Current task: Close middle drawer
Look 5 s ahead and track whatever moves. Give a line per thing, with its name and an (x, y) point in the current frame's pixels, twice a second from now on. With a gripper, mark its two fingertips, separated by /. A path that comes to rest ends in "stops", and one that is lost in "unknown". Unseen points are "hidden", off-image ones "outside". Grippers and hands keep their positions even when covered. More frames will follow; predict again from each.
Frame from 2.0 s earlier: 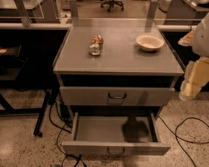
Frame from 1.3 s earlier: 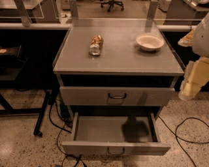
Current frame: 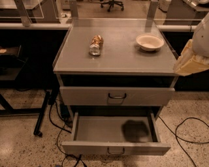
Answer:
robot gripper: (176, 72)/(175, 69) (176, 81)/(174, 78) (171, 107)/(170, 104) (165, 133)/(164, 129) (162, 141)/(161, 137) (152, 159)/(151, 156) (149, 165)/(148, 162) (143, 166)/(142, 166) (135, 166)/(134, 166) (133, 166)/(132, 166) (131, 166)/(131, 166)

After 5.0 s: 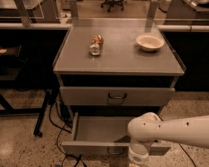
gray drawer with metal handle: (115, 134) (115, 134) (115, 134) (115, 132) (115, 132) (115, 130) (115, 129) (115, 128) (115, 126) (115, 125) (115, 124)
robot gripper: (131, 166)/(131, 166) (131, 165)/(130, 163) (132, 161)/(130, 159) (134, 155)/(132, 152) (135, 152)/(133, 150) (135, 150)/(133, 148) (135, 149)/(133, 147) (133, 151)/(135, 144) (126, 158)/(139, 138) (127, 157)/(139, 136) (131, 153)/(136, 141)

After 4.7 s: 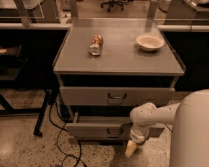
gray drawer with metal handle: (115, 124) (115, 124) (115, 124) (115, 124) (115, 124) (115, 123) (114, 122) (114, 121) (114, 121) (114, 120) (114, 118)
robot gripper: (127, 156)/(139, 135) (133, 151)/(135, 144) (135, 147)/(133, 145) (135, 143)/(133, 141) (136, 137)/(134, 135) (135, 133)/(133, 131) (134, 131)/(133, 129) (134, 130)/(132, 128) (134, 130)/(132, 128) (129, 134)/(136, 124) (123, 137)/(139, 120)

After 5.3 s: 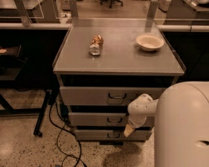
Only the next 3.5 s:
robot gripper: (126, 136)/(137, 122) (130, 133)/(135, 125) (135, 129)/(133, 127) (135, 128)/(133, 126) (135, 126)/(133, 124) stops

